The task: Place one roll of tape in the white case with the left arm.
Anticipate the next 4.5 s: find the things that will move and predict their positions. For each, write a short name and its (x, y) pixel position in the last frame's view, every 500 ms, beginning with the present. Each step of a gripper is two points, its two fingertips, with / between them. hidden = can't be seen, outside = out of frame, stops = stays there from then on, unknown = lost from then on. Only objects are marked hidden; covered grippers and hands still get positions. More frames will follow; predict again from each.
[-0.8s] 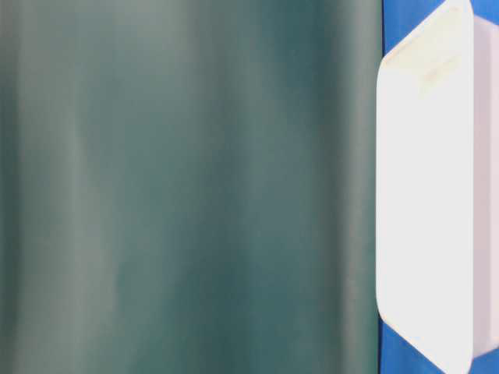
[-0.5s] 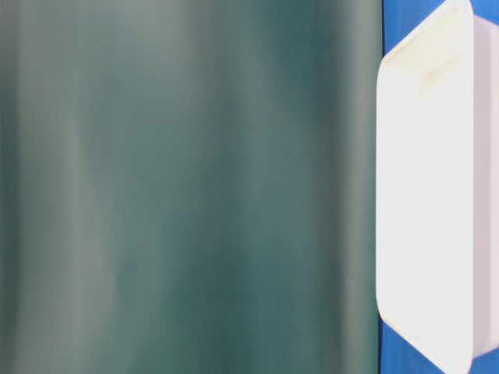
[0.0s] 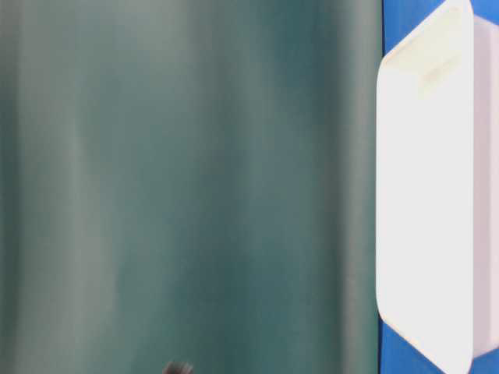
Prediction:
red tape roll: hidden hidden hidden hidden hidden (376, 182) (401, 186) (429, 189) (441, 191) (441, 191)
black robot gripper: (188, 369)/(173, 365) (344, 291)/(320, 246) outside outside outside (371, 186)/(364, 178) (429, 184)/(422, 178) (402, 183)/(396, 177) (340, 190)/(333, 184) (260, 228)/(249, 221)

